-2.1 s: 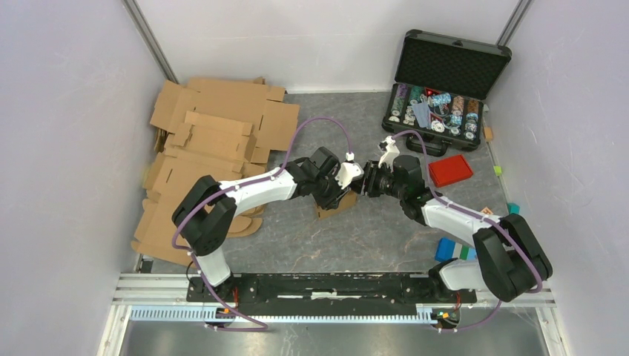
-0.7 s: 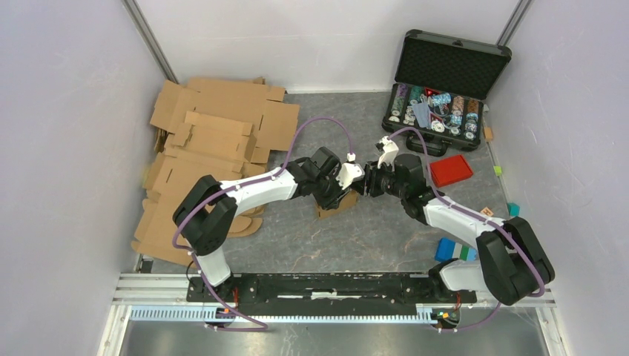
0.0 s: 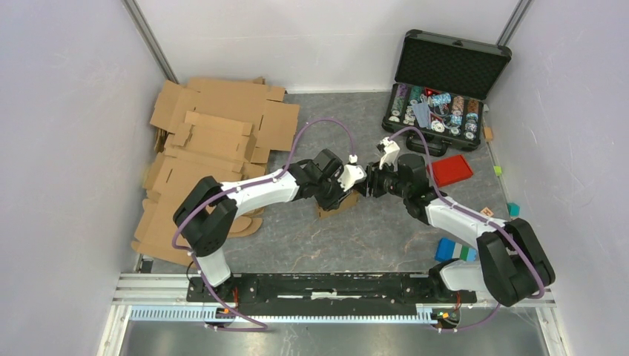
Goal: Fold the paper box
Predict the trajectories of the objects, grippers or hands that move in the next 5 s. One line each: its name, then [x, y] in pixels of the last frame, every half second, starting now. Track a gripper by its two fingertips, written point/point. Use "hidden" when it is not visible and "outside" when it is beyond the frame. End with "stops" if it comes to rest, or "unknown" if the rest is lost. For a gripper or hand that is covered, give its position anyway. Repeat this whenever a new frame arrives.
robot's right gripper: [351, 185]/[359, 182] [353, 187]/[363, 182] [356, 187]/[366, 182] [356, 192]/[366, 186] [358, 190]/[370, 180] [364, 190]/[377, 181] [363, 191]/[369, 186] [363, 191]/[367, 188] stops

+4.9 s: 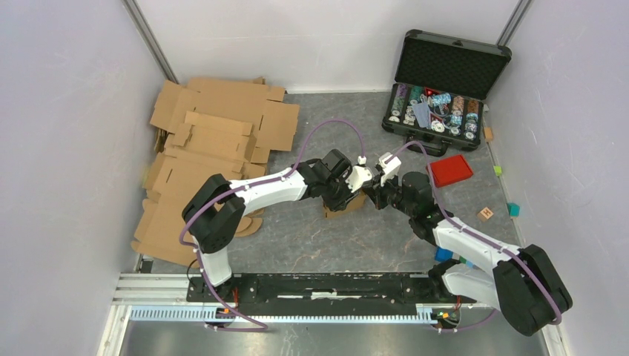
robot's right gripper: [363, 188]/[363, 188] [364, 193]/[364, 193] [362, 197]/[368, 192] [364, 188]/[373, 184] [366, 182]/[374, 181] [360, 177]/[368, 177] [359, 182]/[366, 182] [361, 187]/[368, 186] [361, 189]/[367, 188] [361, 190]/[369, 188] [364, 195]/[368, 195]

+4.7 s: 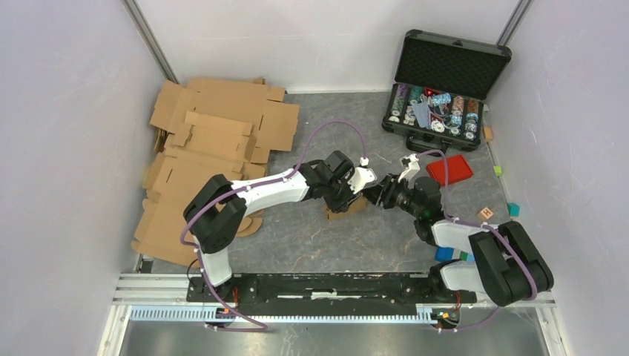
robot's right gripper: [361, 191]/[368, 190] [365, 195]/[367, 195] [367, 191]/[369, 191] [369, 189]/[372, 189] [369, 179]/[374, 179] [376, 189]/[376, 189] [367, 183]/[367, 183] [363, 194]/[363, 194] [364, 190]/[364, 190] [365, 193]/[365, 193] [373, 190]/[375, 189]

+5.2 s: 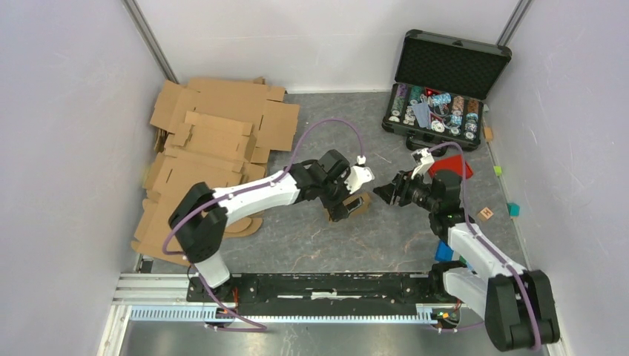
robot's left gripper: [336, 194]/[347, 215] [303, 185]/[325, 200] [285, 196]/[307, 200] [280, 204]/[300, 203] [282, 205]/[302, 204] [285, 207]/[304, 205] [285, 207]/[304, 206] [289, 207]/[309, 205] [295, 199]/[314, 197] [298, 197]/[312, 195] [301, 194]/[312, 193]
robot's right gripper: [374, 189]/[384, 186] [376, 180]/[395, 168] [364, 168]/[373, 159] [339, 185]/[344, 156] [354, 214]/[346, 187] [354, 211]/[346, 189] [349, 206]/[346, 199] [346, 202]/[347, 195] [345, 204]/[349, 189] [344, 205]/[348, 194] [345, 205]/[347, 198]

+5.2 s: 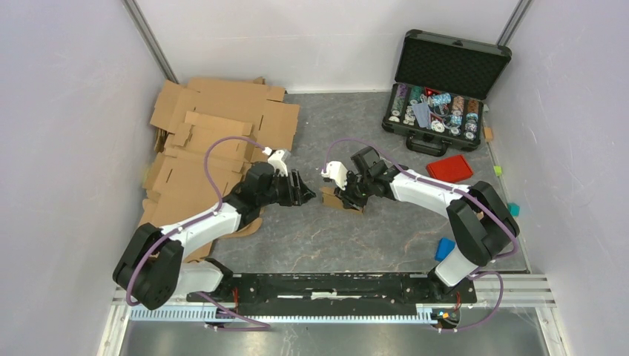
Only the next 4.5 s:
small brown cardboard box: [343, 200] [339, 206] [339, 207] [338, 208] [337, 210] [335, 212] [334, 216] [334, 207] [335, 193] [335, 167]
robot's left gripper: [303, 193]/[314, 194] [305, 193]/[312, 199] [311, 195]/[316, 201] [314, 198]/[317, 202] [313, 196]/[317, 201] [312, 195]/[317, 201] [311, 192]/[317, 200] [308, 188]/[317, 199] [300, 178]/[312, 188] [302, 123]/[318, 132]
robot's right gripper: [344, 206]/[346, 200] [341, 212]/[343, 206] [340, 213]/[342, 207] [339, 214]/[341, 208] [338, 216]/[339, 210] [337, 217]/[338, 211] [336, 219]/[337, 213] [336, 222]/[337, 216] [340, 201]/[342, 196] [332, 173]/[335, 167]

